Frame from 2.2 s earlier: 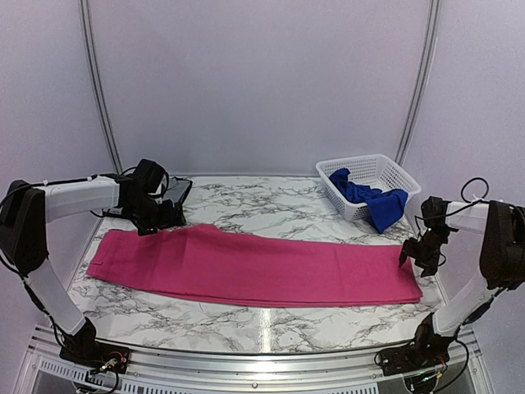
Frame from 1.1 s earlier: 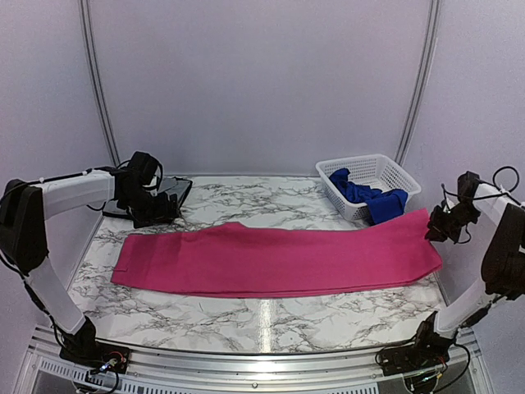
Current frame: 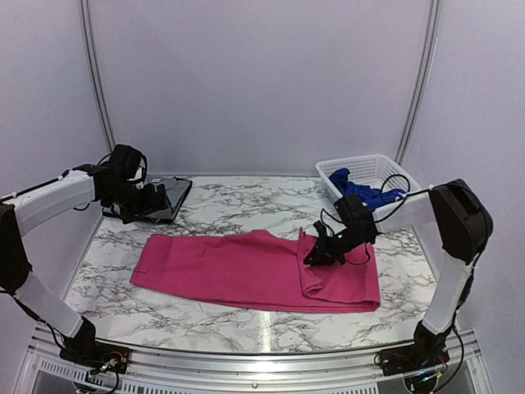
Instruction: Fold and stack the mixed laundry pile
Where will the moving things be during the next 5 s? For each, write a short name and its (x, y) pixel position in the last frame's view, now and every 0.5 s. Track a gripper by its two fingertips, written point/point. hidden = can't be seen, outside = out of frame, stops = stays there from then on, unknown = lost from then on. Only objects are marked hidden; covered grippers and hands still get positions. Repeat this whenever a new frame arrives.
pink trousers: (261, 271) (287, 269) (277, 269) (272, 269) (272, 269) (265, 267) (257, 265) (248, 263) (243, 267) stops
robot's left gripper: (143, 216)/(170, 205) (139, 225)/(166, 214) (193, 246)/(213, 233) (217, 254)/(234, 242) (218, 261)/(233, 253) (227, 250)/(227, 250) (186, 240)/(186, 239) (178, 237)/(178, 237) (162, 258)/(162, 258) (157, 232)/(178, 227) (172, 271)/(193, 264)
robot's right gripper: (307, 263)/(307, 263) (327, 241)/(327, 241) (244, 236)/(244, 236) (243, 233)/(258, 245) (314, 228)/(327, 239) (332, 259)/(349, 270) (336, 263)/(354, 275) (335, 267)/(353, 278) (334, 268)/(352, 279) (321, 247)/(335, 258) (300, 277)/(308, 288)

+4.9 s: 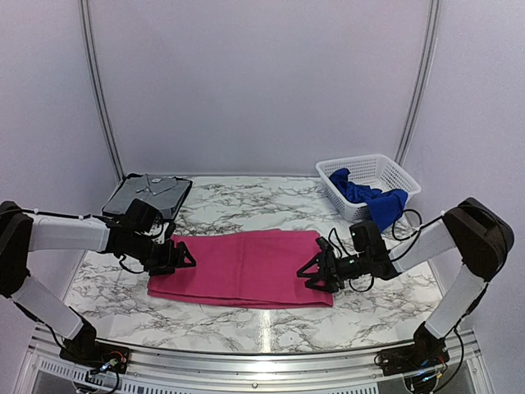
pink trousers: (242, 268) (241, 270) (241, 270) (241, 268) (242, 268) (247, 265) (268, 254) (269, 251) (254, 251) (243, 254) (242, 254)
robot's left gripper: (174, 270)/(195, 263) (168, 255)/(191, 250) (166, 248)/(191, 243) (147, 256)/(173, 250) (146, 267)/(172, 260) (149, 266)/(174, 258) (172, 263)/(191, 253) (202, 266)/(212, 259) (208, 266)/(211, 263) (211, 265)/(213, 263) (202, 264)/(213, 256)
robot's right gripper: (298, 275)/(307, 285) (294, 219)/(300, 230) (291, 235)/(301, 243) (314, 252)/(327, 259) (313, 269)/(321, 274) (331, 257)/(332, 257) (344, 214)/(344, 214) (306, 204)/(306, 204) (243, 215)/(243, 215) (209, 252)/(209, 252) (202, 249)/(206, 250)

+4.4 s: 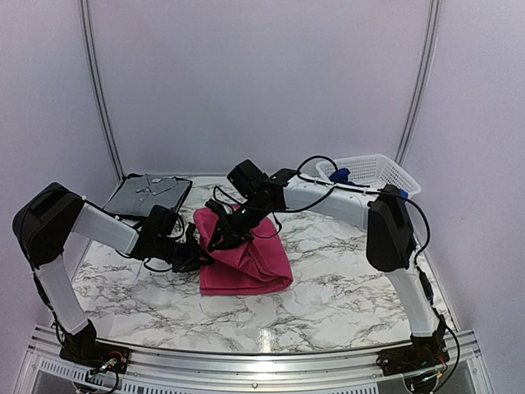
robot's left gripper: (210, 265)/(213, 263) (208, 265)/(216, 259) (163, 253)/(183, 240) (197, 222)/(216, 218) (220, 216)/(240, 218) (226, 216)/(233, 215) (181, 225)/(200, 219) (199, 243)/(210, 238) (216, 217)/(216, 217) (210, 216)/(213, 215) (212, 215)/(224, 212)
robot's right gripper: (210, 250)/(210, 250) (204, 253)/(205, 253) (218, 201)/(228, 210) (281, 265)/(291, 268) (278, 267)/(287, 272) (281, 276)/(282, 276) (281, 277)/(290, 283) (284, 278)/(294, 283) (286, 280)/(295, 286) (287, 280)/(297, 285) (266, 242)/(274, 246)

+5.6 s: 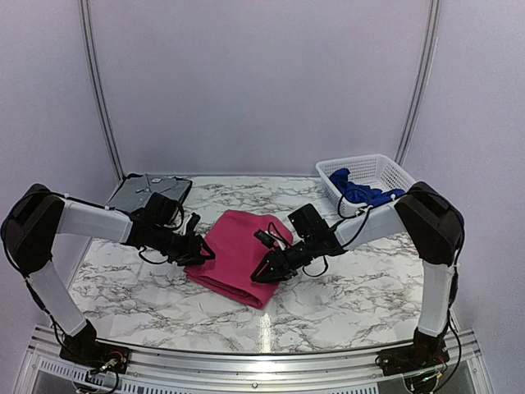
pink trousers: (240, 258) (241, 257) (244, 255) (248, 250) (250, 246) (249, 244) stops
robot's left gripper: (204, 261)/(213, 257) (198, 250)/(209, 249) (200, 273)/(212, 274) (168, 248)/(190, 234) (172, 262)/(192, 242) (174, 264)/(193, 243) (191, 258)/(208, 236) (202, 262)/(218, 239) stops
robot's right gripper: (253, 280)/(259, 282) (249, 270)/(257, 272) (269, 262)/(276, 265) (241, 269)/(251, 256) (236, 291)/(241, 271) (233, 285)/(234, 278) (230, 278)/(230, 276) (228, 260)/(228, 259) (227, 284)/(231, 264) (217, 284)/(222, 260) (218, 273)/(219, 270)

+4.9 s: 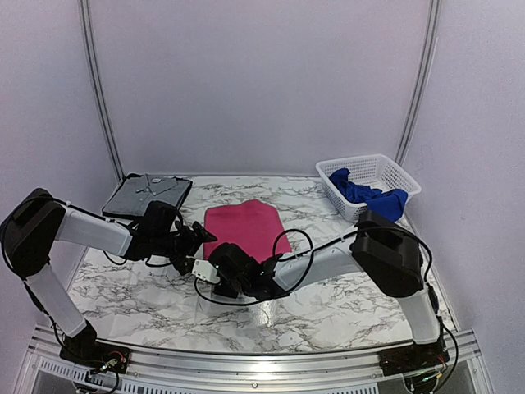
pink trousers: (247, 242) (249, 239) (249, 238) (249, 238) (252, 233) (233, 215) (205, 191) (193, 183) (181, 176) (170, 168) (164, 174)
robot's left gripper: (200, 263)/(216, 239) (205, 262)/(221, 238) (211, 261)/(225, 235) (220, 252)/(226, 239) (227, 231)/(229, 229) (210, 200)/(213, 200) (186, 179)/(189, 179) (176, 159)/(180, 159) (177, 152)/(181, 151) (157, 150)/(160, 149) (141, 173)/(144, 172)
robot's right gripper: (218, 273)/(219, 270) (223, 270)/(224, 267) (220, 265)/(221, 261) (217, 263)/(218, 260) (218, 263)/(235, 231) (257, 245)/(285, 218) (261, 252)/(289, 227) (261, 255)/(289, 229) (260, 254)/(287, 229) (259, 258)/(285, 232) (258, 258)/(284, 232)

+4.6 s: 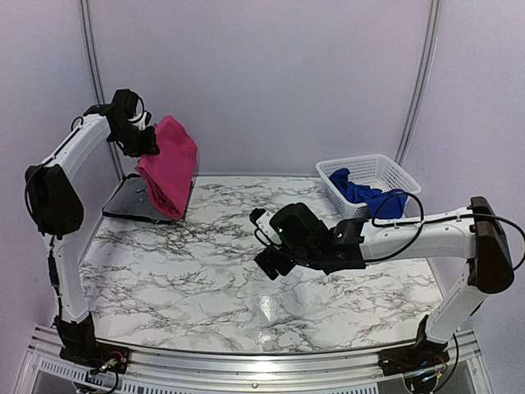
pink trousers: (168, 167) (163, 175) (158, 182) (153, 189) stops
blue shirt: (372, 199) (372, 199) (372, 199) (372, 199) (371, 200) (370, 201) (368, 201) (356, 208) (344, 215) (332, 221) (322, 221)
robot's left gripper: (154, 152)/(157, 151) (138, 175)/(141, 174) (116, 182)/(134, 178) (103, 160)/(124, 147) (131, 148)/(152, 135) (134, 161)/(158, 152) (131, 160)/(155, 151) (135, 150)/(157, 138) (136, 149)/(157, 135) (135, 155)/(156, 141) (132, 154)/(153, 141)
robot's right gripper: (259, 258)/(286, 232) (257, 258)/(283, 232) (253, 256)/(279, 230) (275, 227)/(306, 209) (351, 162)/(382, 164) (337, 185)/(362, 184) (346, 202)/(357, 201) (353, 150)/(354, 150) (359, 94)/(360, 94) (362, 203)/(362, 203) (347, 206)/(348, 206)

